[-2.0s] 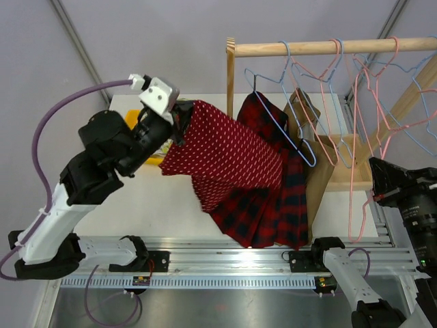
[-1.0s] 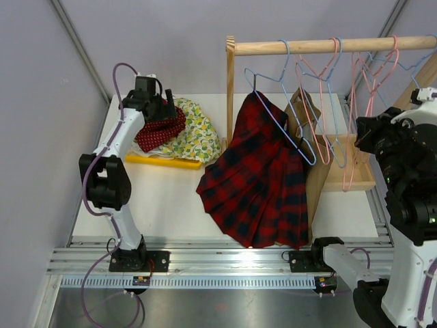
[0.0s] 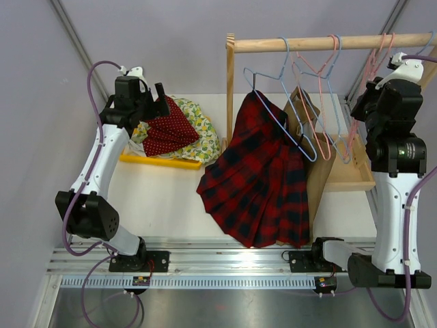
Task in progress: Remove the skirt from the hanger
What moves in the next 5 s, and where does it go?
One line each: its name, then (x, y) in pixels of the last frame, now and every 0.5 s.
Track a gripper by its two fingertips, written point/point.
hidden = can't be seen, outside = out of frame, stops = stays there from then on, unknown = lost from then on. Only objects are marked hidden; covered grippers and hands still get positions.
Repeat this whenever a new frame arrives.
tan skirt: (309, 163) (309, 163) (309, 163) (309, 163) (311, 161) (319, 163) (324, 165) (326, 168) (326, 169) (324, 173) (324, 174)
blue wire hanger: (322, 100) (323, 102) (323, 102) (324, 102) (331, 101) (349, 110) (358, 122) (358, 131) (358, 135) (357, 139) (357, 129)
pink wire hanger: (365, 96) (367, 97) (365, 92) (355, 89) (368, 95) (369, 93) (369, 91) (367, 89) (362, 89) stops
pink wire hanger: (372, 96) (371, 97) (367, 92) (360, 89) (371, 95) (371, 93) (371, 91) (369, 89) (364, 89) stops
robot's left gripper: (145, 113)/(169, 108) (147, 114)/(171, 110) (148, 114)/(171, 109) (148, 114)/(171, 109) (152, 108)/(176, 106) (184, 69)/(212, 84) (300, 159)/(314, 189) (328, 180)/(345, 212) (340, 187)/(347, 199) (341, 193)/(342, 194) (337, 199)/(337, 200)
robot's right gripper: (362, 98)/(363, 99) (360, 87)/(393, 96) (325, 92)/(345, 96) (328, 96)/(336, 97) (333, 97)/(333, 97) (352, 99)/(352, 99) (354, 114)/(354, 114) (354, 125)/(354, 125) (353, 126)/(353, 126) (351, 130)/(351, 130) (356, 118)/(356, 118)

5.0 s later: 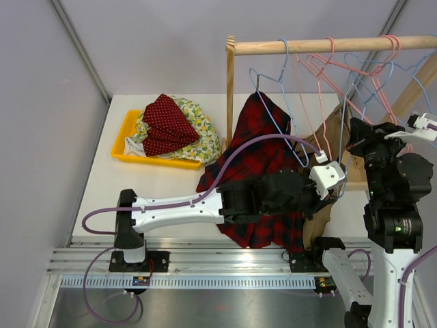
tan skirt: (324, 174) (321, 172) (319, 172) (323, 176) (313, 190) (307, 191) (271, 182) (195, 195) (171, 148) (130, 126) (141, 113)
red plaid skirt: (257, 176) (257, 176) (257, 176) (256, 176) (254, 172) (251, 170) (240, 169) (244, 153) (242, 154) (238, 158) (237, 161)
blue wire hanger: (279, 103) (279, 103) (279, 103) (277, 102) (267, 96) (264, 96) (260, 94) (252, 92) (250, 87) (254, 92) (256, 94)
blue wire hanger: (357, 128) (353, 123) (352, 115) (366, 143) (357, 183) (362, 194) (323, 201) (313, 235) (330, 212) (348, 207) (352, 186)
pink wire hanger: (315, 100) (316, 100) (317, 100) (315, 100) (313, 94) (311, 94) (296, 81) (286, 88) (286, 94) (294, 95) (288, 94)
pink wire hanger: (363, 90) (364, 92) (364, 91) (364, 89) (365, 88) (367, 90) (372, 92) (371, 89) (368, 94) (363, 92) (366, 94)
robot's left gripper: (336, 199)/(337, 200) (332, 203)/(332, 204) (323, 206)/(324, 207) (322, 181)/(322, 182) (312, 155)/(313, 156) (295, 158)/(296, 158) (250, 139)/(251, 140) (186, 115)/(187, 116) (117, 72)/(119, 72) (92, 60)/(93, 60) (115, 30)/(116, 30)
robot's right gripper: (356, 118)/(356, 118) (348, 114)/(348, 114) (350, 102)/(350, 102) (363, 137)/(363, 137) (351, 165)/(351, 165) (361, 174)/(361, 174) (316, 205)/(316, 205) (321, 243)/(321, 243) (331, 195)/(331, 195) (334, 194)/(334, 194) (343, 173)/(343, 173)

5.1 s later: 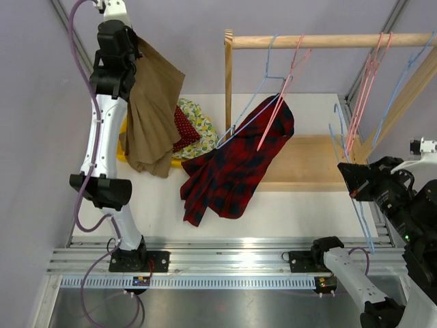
tan skirt: (150, 109) (156, 132) stops
blue wire hanger: (257, 94) (257, 94) (257, 96) (257, 101) stops
blue wire hanger: (351, 178) (351, 115) (340, 90) (336, 103) (312, 111) (333, 151) (337, 164) (331, 181) (339, 172) stops
pink wire hanger: (365, 96) (364, 92) (364, 92) (365, 96) (367, 96) (365, 92) (365, 79) (356, 81) (356, 80) (350, 82) (356, 78)
pink wire hanger: (285, 93) (287, 92) (287, 93) (282, 98) (276, 98) (296, 103) (297, 105) (293, 104) (291, 103) stops
pink wire hanger: (368, 96) (369, 92) (369, 92) (370, 96) (370, 96) (367, 92) (367, 79) (358, 81) (359, 80) (353, 82) (359, 78)
blue wire hanger: (403, 91) (404, 91) (407, 94) (407, 98) (407, 99) (408, 101) (400, 99) (402, 95) (402, 100) (406, 101) (406, 101)
robot's left gripper: (120, 43)/(130, 42) (123, 116)/(145, 108) (110, 118)/(136, 107) (118, 127)/(142, 118) (119, 129)/(143, 119) (120, 130)/(144, 121) (121, 130)/(145, 121) (122, 129)/(146, 121) stops
robot's right gripper: (342, 162)/(342, 162) (345, 104)/(345, 104) (335, 84)/(335, 84) (346, 94)/(352, 97) (339, 93)/(339, 93) (338, 92)/(341, 94) (306, 146)/(329, 156) (305, 155)/(327, 166) (314, 155)/(336, 166) (320, 169)/(344, 180) (316, 173)/(341, 182)

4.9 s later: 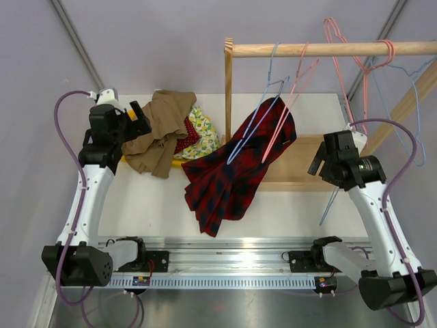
blue wire hanger: (340, 174) (333, 167) (336, 159) (347, 170) (347, 177) (335, 166) (334, 156) (333, 152) (333, 145) (336, 145) (318, 137)
pink wire hanger: (356, 78) (355, 77) (348, 79) (350, 83) (351, 87) (349, 80) (349, 73) (349, 74) (354, 87) (371, 102) (346, 95)
pink wire hanger: (359, 78) (358, 77) (351, 79) (353, 83) (354, 87) (352, 80) (352, 73) (352, 74) (357, 87) (373, 102) (348, 95)
robot's right gripper: (317, 172)/(342, 183) (324, 171)/(344, 180) (324, 183)/(325, 184) (316, 175)/(334, 183) (330, 164)/(352, 175) (330, 172)/(351, 181) (329, 177)/(332, 179) (330, 179)/(330, 179) (329, 166)/(329, 166) (329, 169)/(329, 169) (322, 155)/(322, 155)

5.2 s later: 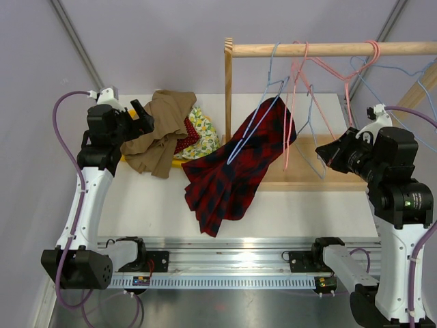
blue wire hanger: (311, 133) (326, 119) (335, 120) (339, 128) (341, 117) (342, 94) (341, 92) (331, 100) (317, 97) stops
pink wire hanger: (336, 92) (337, 94) (352, 100) (355, 104) (354, 97) (350, 96) (345, 99) (346, 96) (349, 97) stops
pink wire hanger: (294, 105) (302, 107) (295, 104) (289, 101) (292, 103) (296, 105) (296, 105) (291, 103) stops
pink wire hanger: (338, 92) (339, 94) (354, 100) (358, 104) (356, 97) (352, 96) (349, 99) (353, 99) (357, 101) stops
robot's right gripper: (319, 149)/(319, 149) (332, 137)/(332, 137) (342, 127)/(342, 127) (345, 151)/(345, 151) (352, 139)/(352, 139) (352, 112)/(352, 112) (349, 117)/(349, 117) (341, 125)/(360, 130) (331, 117)/(353, 113) (281, 94)/(294, 98) (276, 90)/(288, 91)

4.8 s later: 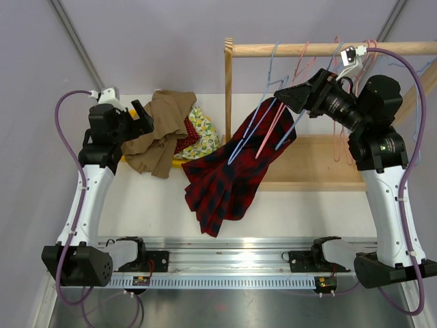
red plaid skirt: (238, 166) (238, 166) (238, 165) (237, 163) (243, 156) (247, 157) (248, 163) (248, 168) (238, 173) (241, 172) (244, 182)
blue wire hanger: (259, 103) (259, 103) (258, 101) (259, 103) (264, 95) (265, 99) (266, 103) (268, 106) (266, 99) (271, 93) (297, 146)
blue wire hanger: (314, 96) (322, 102) (318, 97) (322, 100) (317, 98) (317, 98) (316, 97) (316, 97) (319, 98) (322, 100) (325, 101)
pink wire hanger: (287, 100) (291, 103) (294, 101) (280, 96) (291, 101) (293, 101) (293, 102) (293, 102) (296, 101) (290, 99) (297, 100)
pink wire hanger: (358, 102) (358, 101) (358, 97) (356, 97) (357, 97) (357, 97) (356, 96) (355, 96) (357, 96) (356, 96) (353, 94)
robot's left gripper: (128, 127)/(152, 119) (128, 127)/(151, 119) (127, 127)/(151, 119) (129, 126)/(153, 120) (189, 105)/(210, 122) (247, 154)/(258, 177) (269, 158)/(269, 158) (259, 177)/(259, 178) (246, 184)/(247, 184) (256, 208)/(256, 209) (249, 155)/(250, 155)
robot's right gripper: (276, 93)/(289, 95) (264, 90)/(276, 91) (254, 95)/(261, 95) (254, 100)/(254, 100) (260, 90)/(260, 90) (261, 95)/(261, 95) (265, 109)/(265, 109) (265, 99)/(265, 99) (263, 96)/(263, 96) (268, 83)/(268, 83) (293, 135)/(293, 135)

